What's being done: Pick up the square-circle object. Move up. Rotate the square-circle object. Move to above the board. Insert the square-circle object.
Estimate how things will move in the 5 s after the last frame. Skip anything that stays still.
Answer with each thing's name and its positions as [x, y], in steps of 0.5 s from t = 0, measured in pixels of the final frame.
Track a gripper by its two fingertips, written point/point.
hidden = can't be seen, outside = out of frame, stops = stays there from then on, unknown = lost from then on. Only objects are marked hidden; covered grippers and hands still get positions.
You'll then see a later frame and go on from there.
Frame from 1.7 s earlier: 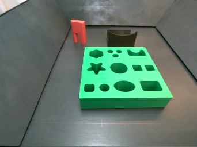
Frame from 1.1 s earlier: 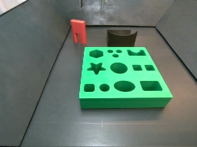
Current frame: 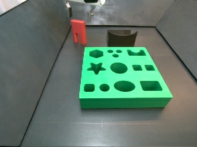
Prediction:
red two-legged square-circle peg: [79, 31] [79, 31] [79, 31] [79, 31] [78, 30] [79, 29] [80, 27] [80, 17] [84, 6] [85, 0] [85, 0]
gripper: [89, 21]/[72, 18] [89, 27]/[72, 23] [86, 31]/[70, 27] [86, 31]/[70, 27] [83, 29]/[75, 27] [84, 29]/[76, 27] [84, 26]/[76, 25] [85, 16]/[77, 15] [90, 3]/[81, 2] outside outside

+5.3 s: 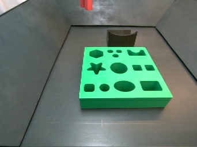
red two-legged square-circle peg: [85, 0] [86, 0] [85, 0] [85, 0] [85, 0] [85, 0] [85, 0] [85, 0] [85, 5] [86, 17] [86, 26]
gripper: outside outside outside outside outside outside outside outside [81, 1]/[91, 1] [82, 15]/[91, 15] [83, 27]/[91, 27]

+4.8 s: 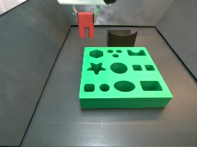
red two-legged square-circle peg: [86, 24] [87, 30] [87, 33] stops
gripper: [83, 23]/[91, 23] [83, 31]/[92, 31] [79, 29]/[97, 29] [77, 16]/[97, 16] [77, 15]/[96, 13] [78, 16]/[95, 12] [80, 17]/[93, 12] [83, 18]/[90, 11] [87, 18]/[87, 11] [91, 18]/[83, 12] [93, 17]/[81, 12]

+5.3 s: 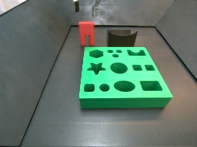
red two-legged square-circle peg: [87, 33] [87, 33] [87, 33] [87, 33] [86, 29] [83, 18] [80, 4] hidden hidden hidden hidden
gripper: [95, 16]/[79, 13] [96, 15]/[77, 14] [97, 15]/[76, 15] [96, 25]/[77, 25] [91, 32]/[83, 32] [88, 19]/[79, 19] [85, 4]/[76, 4] outside outside outside outside

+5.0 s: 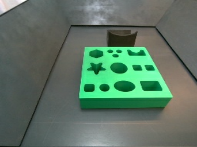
red two-legged square-circle peg: hidden hidden [93, 0] [97, 26] [99, 48] [97, 63] [95, 70] [95, 71] [95, 71] [96, 71] [97, 80]
gripper: outside outside outside [111, 22]/[93, 22] [109, 50]/[92, 51] [106, 64]/[90, 64] [105, 70]/[89, 70] [104, 71]/[88, 72] [104, 71]/[88, 71] [105, 71]/[89, 71] [105, 79]/[91, 79]

